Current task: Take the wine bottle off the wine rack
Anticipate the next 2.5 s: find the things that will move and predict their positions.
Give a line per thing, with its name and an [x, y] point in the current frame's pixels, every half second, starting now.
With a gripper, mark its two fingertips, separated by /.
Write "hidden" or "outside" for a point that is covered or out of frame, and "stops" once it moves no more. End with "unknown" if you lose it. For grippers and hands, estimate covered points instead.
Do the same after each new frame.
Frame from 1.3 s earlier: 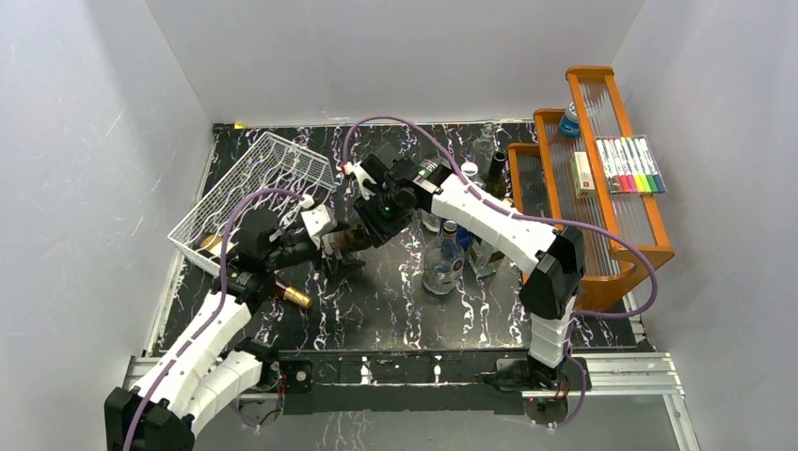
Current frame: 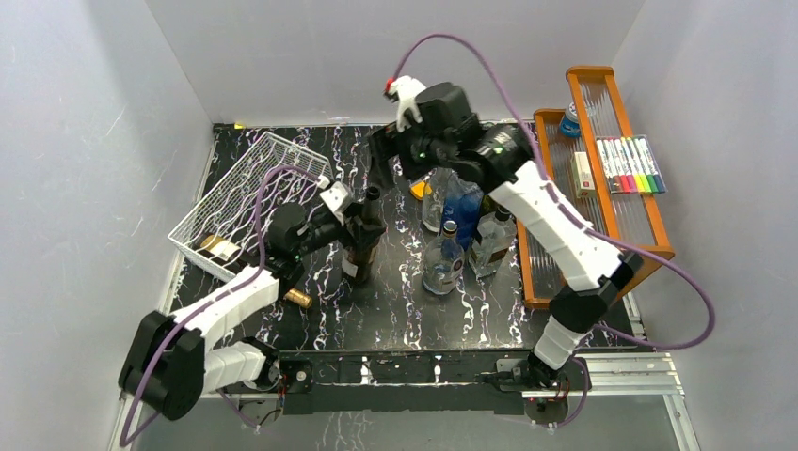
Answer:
dark brown wine bottle: [362, 242] [382, 225] [396, 222] [404, 221] stops
robot's left gripper: [369, 207]/[385, 226] [401, 183]/[416, 201] [409, 189]/[423, 209] [382, 171]/[407, 197] [229, 67]/[277, 68] [220, 70]/[271, 74]
robot's right gripper: [369, 178]/[402, 160] [386, 149]/[421, 133] [385, 160]/[420, 144] [395, 145]/[431, 131] [486, 71]/[528, 71] [519, 75]/[568, 74]

